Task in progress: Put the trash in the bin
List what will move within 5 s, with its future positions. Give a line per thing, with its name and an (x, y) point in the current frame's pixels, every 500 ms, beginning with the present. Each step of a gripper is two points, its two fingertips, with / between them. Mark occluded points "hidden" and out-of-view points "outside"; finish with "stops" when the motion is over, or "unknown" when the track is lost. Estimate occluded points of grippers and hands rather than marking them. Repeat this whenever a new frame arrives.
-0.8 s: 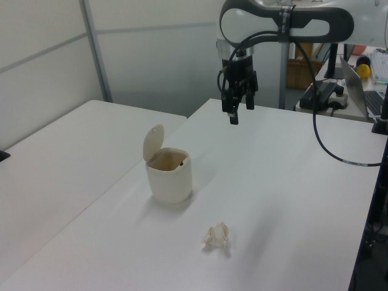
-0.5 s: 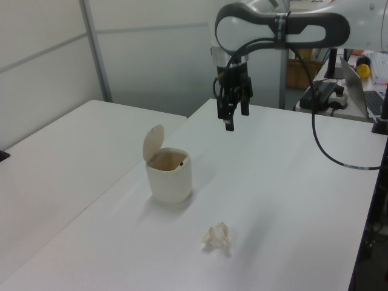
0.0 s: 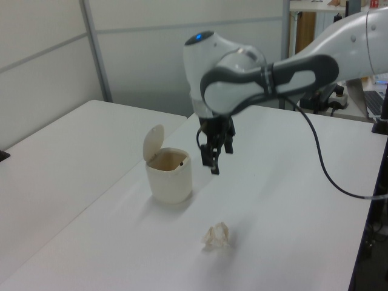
crumpled white tissue: (217, 236) (217, 236) (217, 236) (217, 236) (217, 237) (196, 205) (183, 164) (179, 145) hidden hidden hidden
gripper: (230, 153)/(217, 172) (227, 183)/(212, 205) (232, 204)/(217, 228) (230, 223)/(217, 250) (225, 231)/(217, 246) (202, 216)/(201, 218) (186, 161)/(184, 162) (192, 140)/(188, 142) (197, 137)/(179, 143) (214, 138)/(190, 151) (233, 138)/(218, 157)

